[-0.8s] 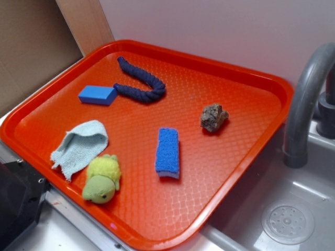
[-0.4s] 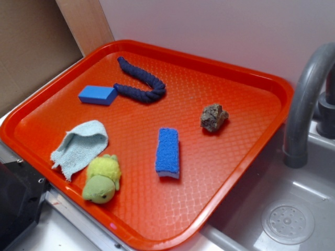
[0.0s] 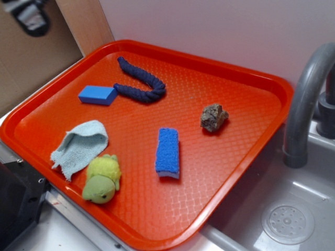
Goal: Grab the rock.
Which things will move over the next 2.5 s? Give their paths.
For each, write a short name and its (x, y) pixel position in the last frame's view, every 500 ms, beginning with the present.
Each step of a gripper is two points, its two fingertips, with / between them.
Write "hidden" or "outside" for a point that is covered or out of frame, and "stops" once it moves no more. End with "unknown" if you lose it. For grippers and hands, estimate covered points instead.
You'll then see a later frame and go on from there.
robot's right gripper: (54, 2)/(61, 27) (161, 29)/(164, 64) (226, 85)/(227, 120) (226, 110)/(222, 143) (214, 119)/(214, 141) (200, 105)/(212, 128)

